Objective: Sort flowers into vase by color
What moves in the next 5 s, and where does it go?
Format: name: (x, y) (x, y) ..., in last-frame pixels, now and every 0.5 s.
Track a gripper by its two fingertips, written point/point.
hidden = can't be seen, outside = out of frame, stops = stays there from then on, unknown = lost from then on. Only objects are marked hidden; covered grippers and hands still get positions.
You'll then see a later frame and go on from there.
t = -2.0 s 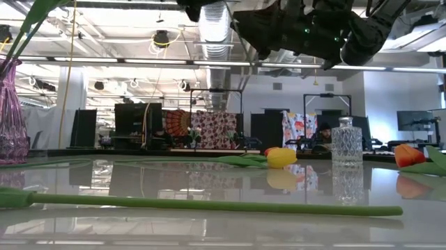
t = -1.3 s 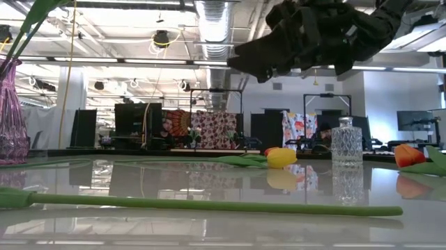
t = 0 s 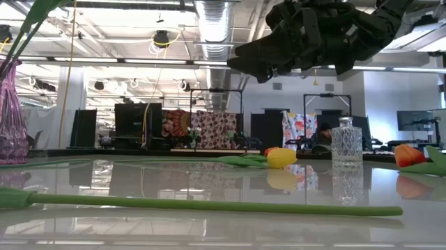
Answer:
robot's left gripper: outside outside outside outside (44, 1)/outside (20, 20)/(13, 8) outside (72, 16)/(73, 14) (73, 15)/(75, 14) (73, 15)/(75, 14) (74, 21)/(75, 19)
robot's right gripper: (235, 51)/(227, 63) (235, 51)/(227, 63) (235, 51)/(227, 63) (235, 51)/(227, 63) (235, 52)/(227, 64) (236, 57)/(228, 69) (220, 40)/(216, 53) outside outside outside outside

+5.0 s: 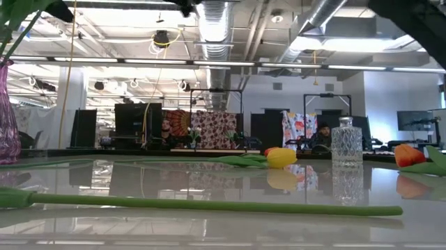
dark red tulip: (14, 165) (14, 165) (14, 165) (14, 165) (14, 165) (14, 165) (14, 165) (14, 165) (23, 159) (38, 148) (229, 21)
robot's left gripper: (74, 21)/(75, 19) (115, 34)/(115, 35) (108, 23)/(110, 25) (88, 23)/(90, 24) (91, 28)/(92, 29) (92, 29)/(93, 30) (92, 30)/(94, 31) (92, 30)/(94, 30) (94, 31)/(96, 32) (95, 30)/(96, 31) (112, 5)/(115, 5)
robot's right gripper: outside (224, 35)/(224, 35) (275, 33)/(275, 34) (214, 26)/(214, 27) (90, 127)/(91, 127) (49, 146)/(50, 145) (46, 125)/(48, 123) (39, 158)/(43, 152) (76, 197)/(75, 193) (137, 137)/(136, 137) (227, 1)/(227, 1)

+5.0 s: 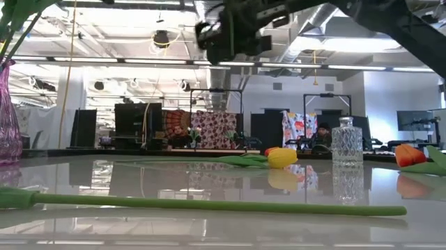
dark red tulip: (229, 21) hidden (224, 8) hidden hidden (159, 2) (138, 13) (113, 102) (106, 156) stops
robot's left gripper: (112, 5)/(115, 5) outside outside (149, 0)/outside (146, 5)/(146, 4) (104, 18)/(107, 20) (129, 38)/(131, 36) (156, 25)/(157, 21) (152, 61)/(152, 62) (150, 101)/(145, 104) (138, 142)/(129, 144)
robot's right gripper: (227, 1)/(227, 1) outside outside outside outside (184, 10)/(183, 11) (192, 24)/(192, 25) (183, 15)/(183, 15) (215, 47)/(214, 48) (222, 83)/(222, 84) (223, 82)/(221, 83)

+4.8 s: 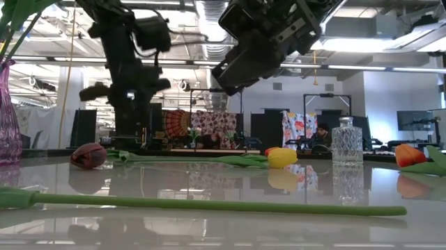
dark red tulip: (107, 156) (105, 156) (124, 155) (158, 85) (142, 17) hidden hidden hidden hidden hidden hidden
robot's left gripper: (145, 126)/(137, 128) (134, 157)/(125, 158) (129, 160)/(127, 160) (151, 111)/(151, 111) (146, 3)/(146, 3) outside outside outside outside outside outside
robot's right gripper: (223, 81)/(221, 82) (223, 81)/(221, 82) (222, 81)/(220, 82) (226, 85)/(225, 86) (220, 79)/(219, 80) (222, 75)/(221, 76) (220, 62)/(218, 64) (224, 54)/(222, 56) stops

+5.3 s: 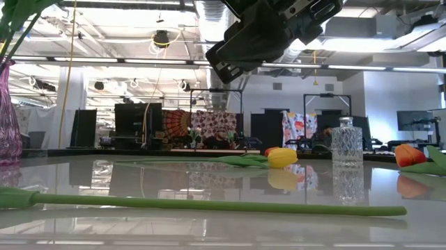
dark red tulip: hidden hidden (17, 7) (17, 12) (19, 17) (22, 21) (26, 26) (29, 29) (41, 34) (57, 38) (59, 40)
robot's left gripper: outside outside outside outside outside (20, 3)/(20, 3) (19, 23)/(19, 23) (29, 33)/(23, 26) (18, 29)/(3, 13) (49, 24)/(43, 12) (81, 58)/(84, 58)
robot's right gripper: (224, 53)/(222, 55) (224, 53)/(222, 55) (223, 53)/(221, 55) (223, 53)/(221, 55) (223, 53)/(221, 55) (223, 53)/(221, 55) (223, 53)/(221, 55) (225, 55)/(223, 56) (227, 59)/(225, 61) (239, 98)/(237, 99) (214, 112)/(214, 113)

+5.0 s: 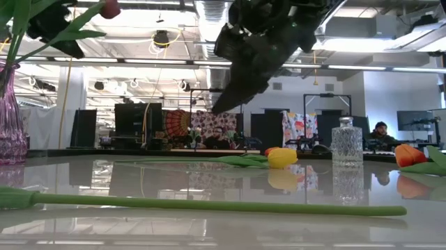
orange tulip: (244, 156) (244, 156) (245, 156) (246, 156) (262, 146) (283, 81) (310, 56) (334, 46) (336, 47) (334, 49) (337, 56)
robot's left gripper: (81, 58)/(84, 58) (85, 48)/(88, 51) (92, 57)/(94, 59) (92, 65)/(95, 67) (84, 76)/(87, 78) (81, 75)/(84, 77) (97, 63)/(101, 65) (96, 63)/(100, 65) stops
robot's right gripper: (214, 112)/(214, 113) (218, 111)/(218, 112) (223, 154)/(223, 153) (234, 165)/(234, 163) (255, 158)/(255, 158) (259, 81)/(259, 81) (325, 55)/(325, 55) (334, 48)/(334, 48) (336, 50)/(336, 50) (333, 50)/(333, 50) (337, 58)/(337, 58)

